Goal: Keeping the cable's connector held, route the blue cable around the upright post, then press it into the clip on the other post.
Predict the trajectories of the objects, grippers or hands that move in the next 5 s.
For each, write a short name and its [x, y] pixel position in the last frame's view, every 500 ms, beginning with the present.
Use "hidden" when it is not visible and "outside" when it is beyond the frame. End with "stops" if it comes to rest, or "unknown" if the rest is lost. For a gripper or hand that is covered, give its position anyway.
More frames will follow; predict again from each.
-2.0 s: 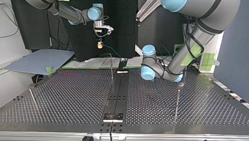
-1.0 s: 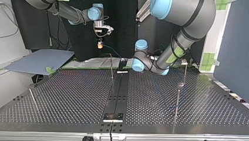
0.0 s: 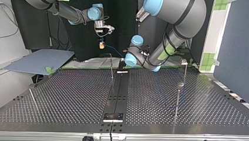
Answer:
blue cable: [143, 69] [143, 67] [143, 65] [142, 65] [142, 64] [142, 64] [141, 64] stops
robot's left gripper: [129, 63] [123, 59] [119, 56] [118, 56] [120, 58] [120, 58] [118, 58] [117, 60] [119, 60] [120, 61] [117, 61]
robot's right gripper: [102, 46] [103, 45] [103, 45] [103, 45] [104, 45] [103, 45] [101, 46] [96, 51] [93, 53] stops

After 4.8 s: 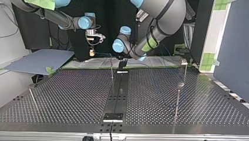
blue cable: [139, 64] [139, 64] [139, 65] [139, 66] [139, 66] [139, 67] [138, 68] [138, 69] stops
robot's left gripper: [119, 60] [117, 61] [116, 65] [119, 63] [119, 65] [122, 67] [122, 67] [122, 70] stops
robot's right gripper: [92, 53] [92, 54] [91, 56] [92, 56] [92, 56] [91, 58] [89, 61] [88, 64] [85, 66] stops

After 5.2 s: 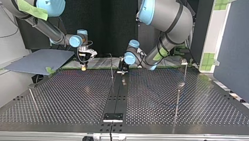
robot's left gripper: [123, 72] [122, 70] [119, 68] [118, 65] [116, 60] [114, 60] [114, 60] [112, 61] [111, 60] [111, 59] [107, 54]

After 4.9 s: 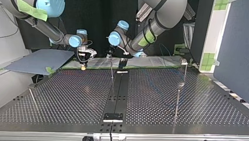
robot's left gripper: [108, 55] [101, 46] [108, 53] [118, 57] [121, 55] [128, 52] [133, 42] [137, 35] stops
robot's right gripper: [84, 67] [84, 67] [84, 67] [83, 67] [82, 66] [81, 66] [77, 68] stops

